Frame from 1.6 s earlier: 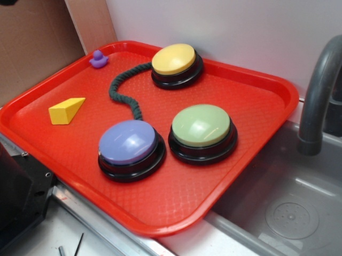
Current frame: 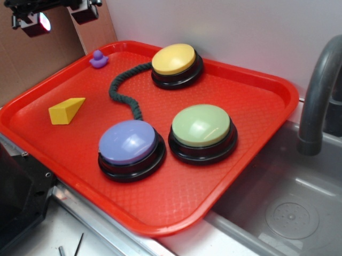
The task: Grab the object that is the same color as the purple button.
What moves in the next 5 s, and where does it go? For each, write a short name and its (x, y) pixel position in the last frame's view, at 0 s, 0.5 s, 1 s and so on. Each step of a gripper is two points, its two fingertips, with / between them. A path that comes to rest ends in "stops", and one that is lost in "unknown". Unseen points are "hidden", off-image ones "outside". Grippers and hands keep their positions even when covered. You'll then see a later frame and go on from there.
purple rubber duck: (98, 60) (98, 60) (98, 60) (98, 60) (98, 60) (99, 59) (95, 59) (83, 56) (64, 35) (64, 35) (78, 44)
robot's right gripper: (47, 28)/(85, 16) (60, 53)/(96, 43) (68, 61)/(101, 50) (81, 59)/(111, 45) (81, 67)/(110, 53) (80, 68)/(108, 55) (87, 66)/(108, 56) (79, 58)/(100, 49) (56, 43)/(81, 34) (58, 44)/(83, 39) (75, 47)/(96, 48)

